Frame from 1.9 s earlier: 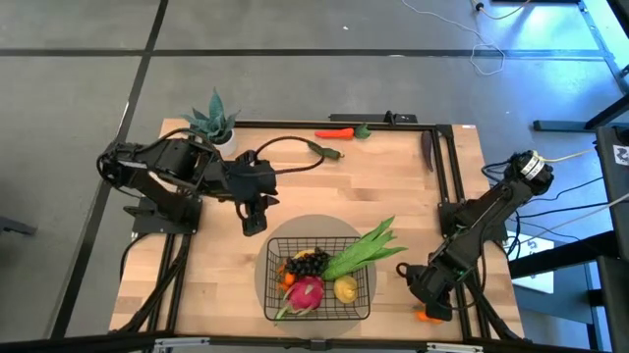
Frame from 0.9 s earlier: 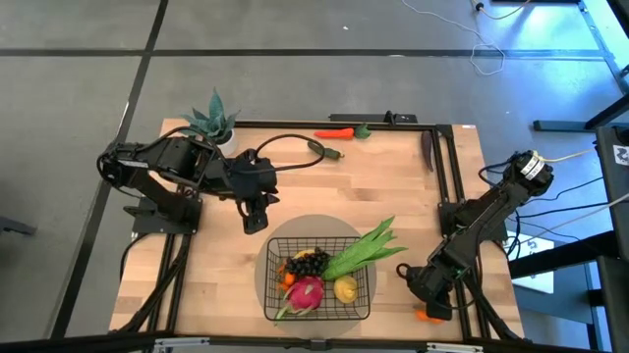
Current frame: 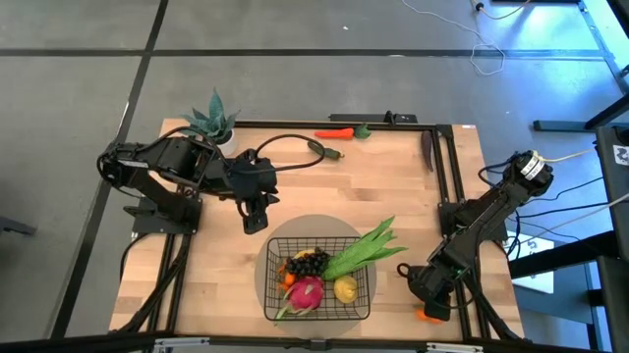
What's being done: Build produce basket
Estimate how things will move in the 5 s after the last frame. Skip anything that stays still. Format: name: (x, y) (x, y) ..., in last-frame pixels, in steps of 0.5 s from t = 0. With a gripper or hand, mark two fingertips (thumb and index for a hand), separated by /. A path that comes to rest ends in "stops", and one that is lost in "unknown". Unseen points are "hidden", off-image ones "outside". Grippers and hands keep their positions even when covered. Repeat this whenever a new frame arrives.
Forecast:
tangerine cluster: (429, 309) (432, 309) (429, 302) (411, 291) (384, 288) (374, 287) stops
robot's right gripper: (438, 305)/(438, 300) (437, 312)/(437, 312) (449, 308)/(449, 308) (417, 285)/(417, 285) (390, 269)/(390, 269) (417, 290)/(417, 290) (399, 294)/(399, 294) (388, 284)/(389, 282) (378, 277)/(382, 273) stops

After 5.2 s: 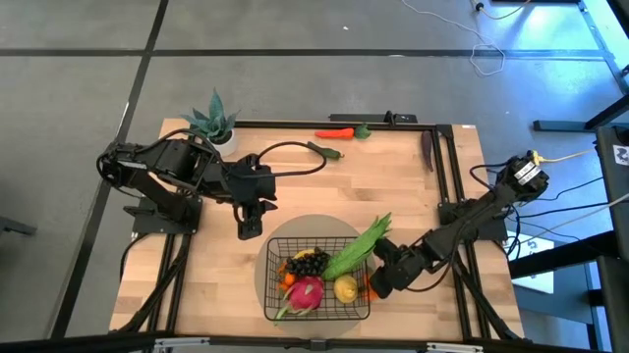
tangerine cluster: (374, 287) (383, 291) (386, 293) (363, 291) (341, 292) (334, 296) stops
robot's left gripper: (278, 201)/(278, 207) (278, 201)/(278, 207) (278, 201)/(278, 207) (278, 201)/(278, 207) (276, 201)/(276, 208) (274, 205)/(274, 211) (274, 204)/(274, 211) (272, 204)/(272, 211) (273, 196)/(273, 203) (275, 175)/(276, 182) (278, 139)/(281, 145)
robot's right gripper: (372, 279)/(376, 275) (379, 282)/(379, 282) (397, 289)/(397, 289) (380, 285)/(380, 285) (339, 284)/(339, 284) (335, 291)/(335, 291) (337, 295)/(335, 290) (343, 285)/(341, 278) (337, 232)/(336, 224) (346, 181)/(345, 173) (359, 127)/(359, 122)

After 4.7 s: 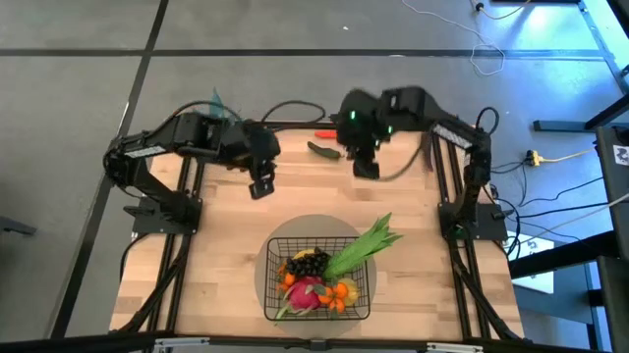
robot's left gripper: (276, 160)/(278, 166) (289, 132)/(291, 138) (307, 131)/(308, 136) (311, 138)/(311, 142) (311, 139)/(310, 143) (305, 143)/(305, 147) (289, 127)/(289, 131) (284, 119)/(285, 124) stops
robot's right gripper: (348, 160)/(348, 153) (365, 109)/(367, 104) (358, 116)/(360, 112) (359, 123)/(361, 118) (361, 137)/(361, 133) (346, 153)/(347, 148) (345, 160)/(347, 155) (340, 159)/(341, 154) (341, 163)/(342, 158) (338, 161)/(339, 157) (343, 162)/(343, 162)

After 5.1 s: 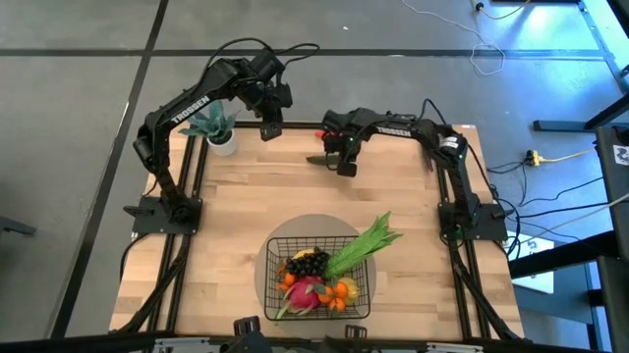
green cucumber: (324, 160) (324, 161) (319, 187) (310, 227) (303, 254) (291, 260) (287, 257) stops
robot's left gripper: (284, 120)/(285, 125) (284, 120)/(285, 125) (285, 134)/(285, 139) (280, 168)/(279, 174) (280, 189)/(279, 195) (278, 198)/(278, 204) (278, 199)/(277, 206) (276, 199)/(275, 206) (275, 199)/(274, 206) (277, 182)/(276, 189) (276, 157)/(276, 163)
robot's right gripper: (344, 161)/(344, 161) (347, 161)/(347, 161) (346, 186)/(346, 186) (335, 232)/(335, 232) (324, 249)/(324, 249) (313, 248)/(313, 248) (310, 246)/(310, 246) (311, 252)/(309, 247) (315, 244)/(312, 237) (326, 205)/(325, 198) (346, 162)/(346, 154)

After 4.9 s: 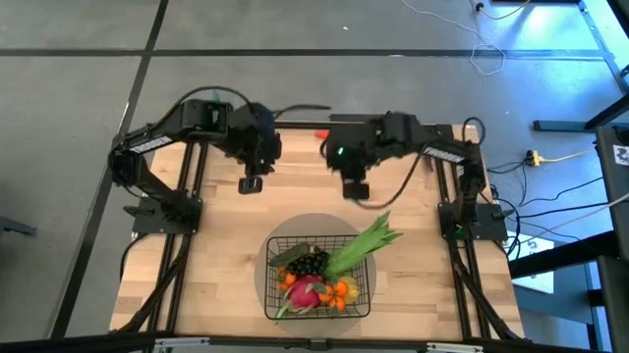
operator's right hand: outside outside (416, 337)/(432, 320) (400, 325)/(417, 305) (393, 325)/(409, 305) (399, 334)/(414, 314) (398, 333)/(413, 312) (395, 330)/(410, 309) (397, 328)/(408, 312) (400, 329)/(410, 316) outside
robot's left gripper: (276, 164)/(276, 171) (288, 129)/(289, 134) (296, 118)/(297, 123) stops
robot's right gripper: (342, 173)/(342, 165) (362, 121)/(363, 115) (372, 105)/(375, 102) (371, 118)/(375, 116) (366, 125)/(370, 124) (372, 136)/(376, 135) (368, 135)/(372, 133) (368, 132)/(372, 130) (364, 137)/(367, 135) (370, 135)/(370, 135) (368, 124)/(368, 124)

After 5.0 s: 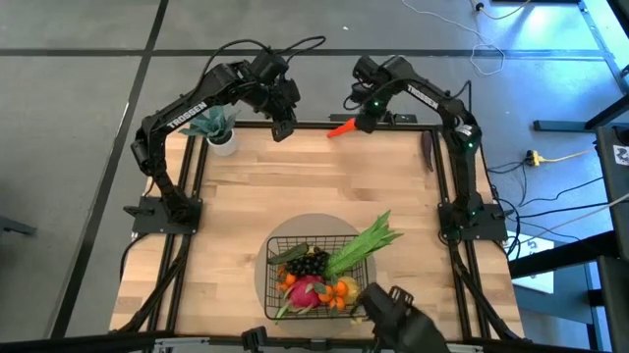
orange carrot with green leaves: (350, 126) (358, 126) (355, 169) (338, 196) (355, 243) (349, 262) (347, 268) (352, 272) (349, 274) stops
passerby's hand: outside outside outside outside outside outside (71, 199)/(82, 202) (50, 147)/(62, 150) (120, 101)/(128, 104) (173, 51)/(181, 54) (208, 44)/(214, 47)
robot's left gripper: (297, 117)/(299, 122) (296, 131)/(297, 136) (296, 160)/(295, 166) (296, 181)/(296, 188) (292, 200)/(291, 207) (289, 216)/(287, 223) (288, 220)/(286, 227) (287, 220)/(285, 227) (288, 219)/(286, 226) (288, 218)/(286, 225) (281, 217)/(280, 224)
robot's right gripper: (368, 124)/(368, 124) (366, 122)/(366, 122) (357, 151)/(357, 151) (347, 182)/(347, 182) (353, 228)/(353, 228) (351, 254)/(351, 254) (354, 256)/(354, 256) (362, 261)/(362, 261) (363, 266)/(363, 266) (366, 280)/(368, 274) (375, 248)/(377, 241)

